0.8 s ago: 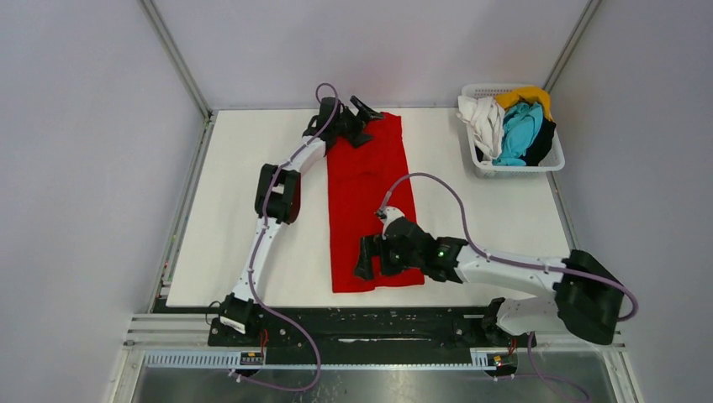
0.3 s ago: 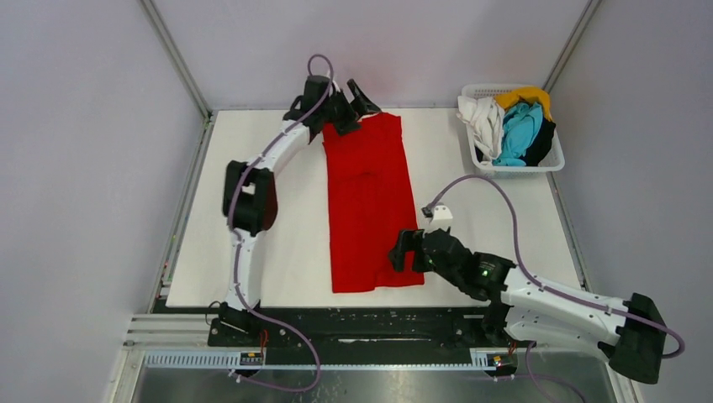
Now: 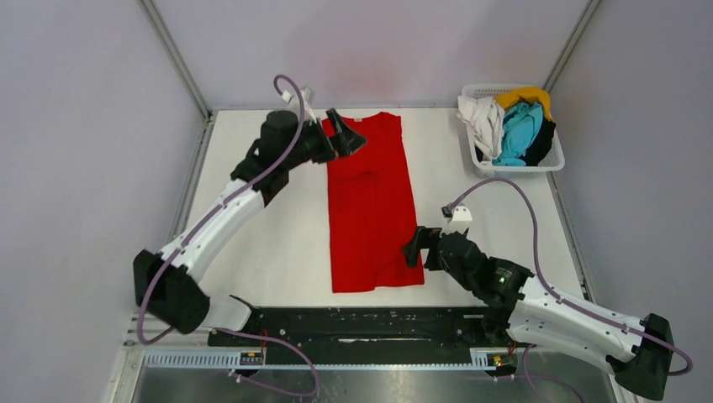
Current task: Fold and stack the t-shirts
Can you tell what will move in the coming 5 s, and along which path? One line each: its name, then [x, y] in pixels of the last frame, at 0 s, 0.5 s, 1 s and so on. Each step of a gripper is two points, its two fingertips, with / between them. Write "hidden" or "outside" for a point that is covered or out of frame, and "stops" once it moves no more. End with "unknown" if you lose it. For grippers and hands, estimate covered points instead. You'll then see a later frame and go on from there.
red t-shirt: [371, 204] [371, 204] [370, 207] [370, 210] [371, 204] [370, 191] [370, 184] [370, 184] [370, 190] [368, 208] [368, 218]
robot's left gripper: [341, 147]/[366, 140] [323, 265]/[350, 262] [333, 286]/[343, 285] [339, 293]/[340, 293] [347, 268]/[348, 268] [342, 206]/[342, 206] [331, 185]/[344, 180] [315, 211]/[341, 201] [331, 234]/[342, 230] [339, 245]/[339, 245] [332, 262]/[333, 262]
robot's right gripper: [403, 247]/[432, 246] [410, 265]/[439, 263] [405, 277]/[422, 275] [411, 288]/[411, 288] [405, 278]/[405, 278] [398, 210]/[399, 210] [394, 184]/[406, 188] [402, 212]/[426, 220] [406, 233]/[416, 237] [410, 246]/[410, 246] [414, 266]/[414, 266]

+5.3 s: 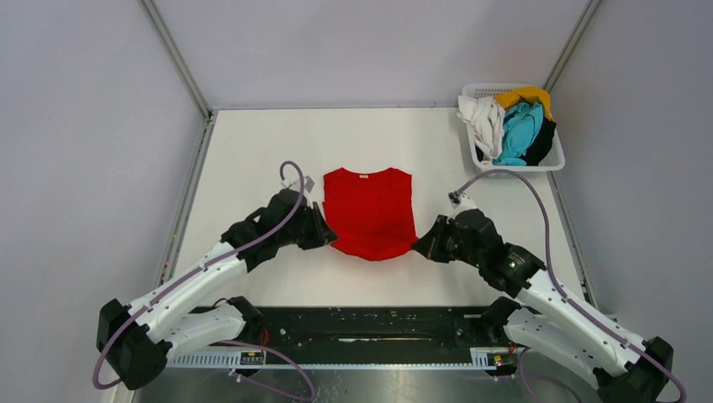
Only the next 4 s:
red t-shirt: [369, 213] [368, 203] [367, 197] [367, 197] [362, 192] [328, 167] [276, 138] [263, 134] [262, 135]
robot's left gripper: [335, 237]/[336, 237] [327, 189]/[328, 189] [323, 168]/[340, 160] [312, 186]/[338, 176] [341, 182]/[342, 182] [293, 145]/[294, 145] [239, 121]/[240, 121] [210, 107]/[237, 104] [262, 119]/[292, 105]
robot's right gripper: [413, 244]/[413, 244] [409, 189]/[409, 189] [397, 162]/[409, 168] [407, 187]/[432, 198] [416, 200]/[441, 210] [427, 202]/[454, 210] [430, 202]/[458, 210] [430, 206]/[457, 214] [449, 214]/[476, 227]

